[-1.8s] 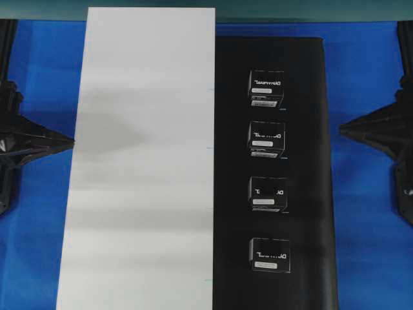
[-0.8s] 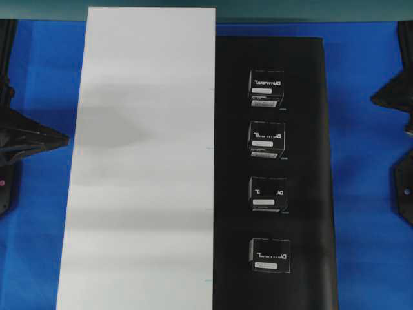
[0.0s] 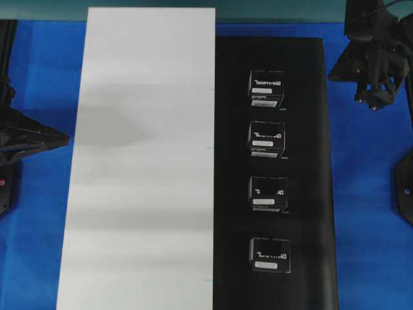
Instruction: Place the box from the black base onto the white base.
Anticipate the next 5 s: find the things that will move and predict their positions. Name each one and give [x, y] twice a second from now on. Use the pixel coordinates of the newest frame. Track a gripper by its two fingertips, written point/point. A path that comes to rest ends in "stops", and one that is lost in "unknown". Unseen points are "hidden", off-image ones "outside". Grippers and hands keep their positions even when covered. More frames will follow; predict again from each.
robot's right gripper: [330, 81]/[330, 78] [312, 105]/[311, 77] [304, 109]/[304, 67] [296, 106]/[297, 64] [287, 108]/[288, 68] [281, 111]/[282, 72] [266, 110]/[267, 71] [264, 110]/[265, 71] [267, 108]/[267, 84] [266, 106]/[268, 83] [273, 102]/[273, 79]

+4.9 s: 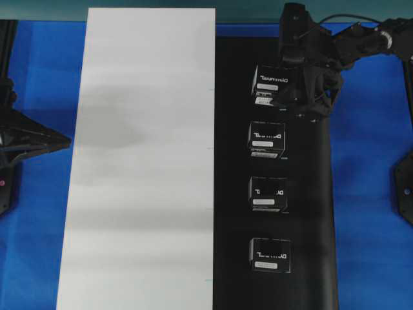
black Dynamixel box: [271, 86] [263, 67] [240, 53] [220, 54] [207, 58] [201, 62] [196, 66] stops
robot's left gripper: [68, 137]/[68, 137] [67, 136]/[67, 136] [66, 135]/[66, 135] [67, 136]/[67, 136] [67, 137]/[67, 137] [67, 137]/[67, 137] [67, 137]/[67, 137] [66, 138]/[66, 138] [68, 144]/[68, 144] stops
robot's right gripper: [273, 103]/[273, 80] [267, 86]/[266, 60] [245, 71]/[244, 45] [219, 72]/[218, 47] [211, 77]/[210, 52] [203, 81]/[202, 57] [199, 83]/[198, 59] [196, 91]/[197, 49] [197, 90]/[196, 47] [213, 84]/[212, 38] [252, 86]/[253, 39]

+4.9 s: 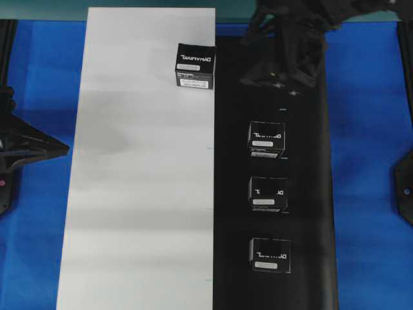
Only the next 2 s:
robot's right gripper: [245, 84]/[245, 37] [278, 106]/[278, 57] [311, 116]/[315, 62] [319, 166]/[316, 114] [325, 166]/[322, 114]

